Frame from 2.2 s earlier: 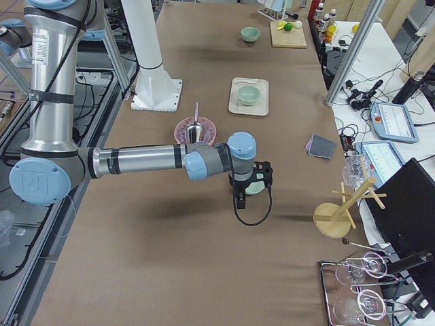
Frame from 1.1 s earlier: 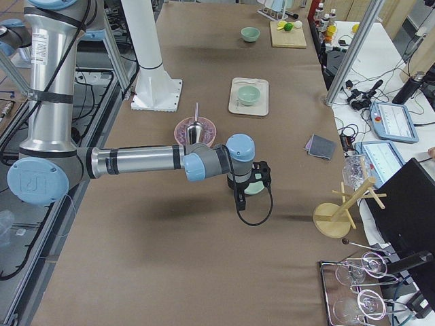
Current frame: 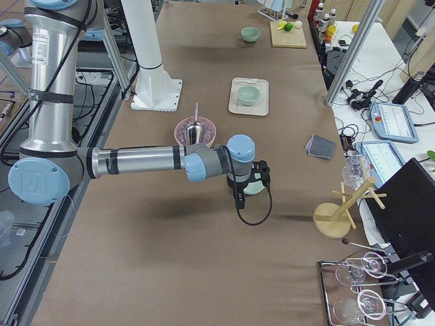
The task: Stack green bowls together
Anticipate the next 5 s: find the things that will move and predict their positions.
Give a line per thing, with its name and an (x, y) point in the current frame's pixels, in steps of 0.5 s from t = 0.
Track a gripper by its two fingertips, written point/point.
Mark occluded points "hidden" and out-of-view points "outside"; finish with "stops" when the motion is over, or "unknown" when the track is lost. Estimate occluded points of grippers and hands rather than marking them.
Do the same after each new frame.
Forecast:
green bowl: (253, 184) (252, 184) (252, 184) (252, 184) (252, 179) (253, 146) (253, 113) (254, 80) (251, 85) (249, 90) (248, 93)
robot's left gripper: (238, 2)/(235, 6) (238, 3)/(236, 7) (239, 4)/(237, 8) (240, 4)/(239, 8) (241, 6)/(239, 9) (241, 9)/(240, 13) (242, 10)/(240, 14) (242, 11)/(240, 15) stops
robot's right gripper: (233, 184)/(237, 205) (244, 180)/(248, 200) (253, 181)/(257, 200) (252, 186)/(254, 201) (253, 189)/(253, 192) (264, 149)/(263, 150) (255, 100)/(254, 101) (246, 89)/(246, 90) (243, 93)/(243, 94) (244, 92)/(243, 94) (253, 89)/(246, 101)

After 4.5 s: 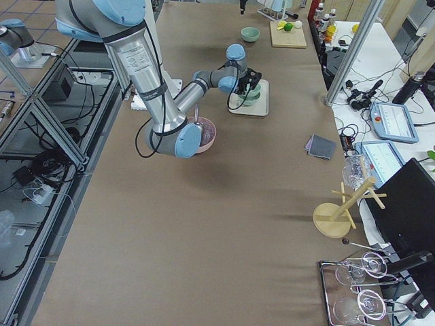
green bowl: (249, 90) (248, 93) (248, 93) (248, 93) (248, 93) (248, 93) (249, 98) (250, 102) (252, 104) stops
green bowl: (250, 34) (250, 34) (250, 34) (250, 34) (251, 35) (251, 36) (247, 59) (243, 83) (247, 84) (250, 84) (253, 88)
green bowl: (248, 96) (248, 96) hidden hidden hidden (248, 96) (249, 100) (250, 105) (252, 106) stops
robot's left gripper: (242, 11)/(240, 15) (241, 14)/(240, 17) (243, 23)/(243, 28) (244, 27)/(245, 31) (246, 30)/(246, 32) (249, 32)/(249, 32) (245, 55)/(245, 56) (238, 79)/(238, 80) (239, 80)/(239, 80) (243, 77)/(243, 78) (249, 84)/(249, 84)
robot's right gripper: (244, 92)/(243, 94) (253, 89)/(246, 100) (258, 102)/(250, 117) (259, 119)/(252, 134) (259, 132)/(254, 149) (259, 150)/(256, 168) (252, 169)/(252, 189) (245, 184)/(245, 204) (245, 185)/(245, 205) stops

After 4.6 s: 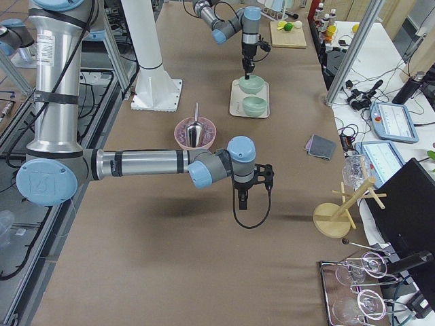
green bowl: (251, 84) (253, 90) (256, 95) (258, 99) stops
robot's left gripper: (244, 79)/(245, 80) (251, 85)/(251, 85) (254, 87)/(256, 88) (253, 78)/(257, 81) (251, 41)/(250, 45) (245, 8)/(240, 14) outside/(236, 3) outside/(235, 0) stops
robot's right gripper: (244, 186)/(244, 206) (242, 185)/(242, 206) (241, 186)/(241, 206) (242, 186)/(241, 206) (244, 185)/(244, 206) (245, 187)/(244, 208) (243, 186)/(243, 207) (239, 188)/(239, 209) (237, 194)/(237, 216) (235, 199)/(236, 221) (235, 203)/(236, 225)

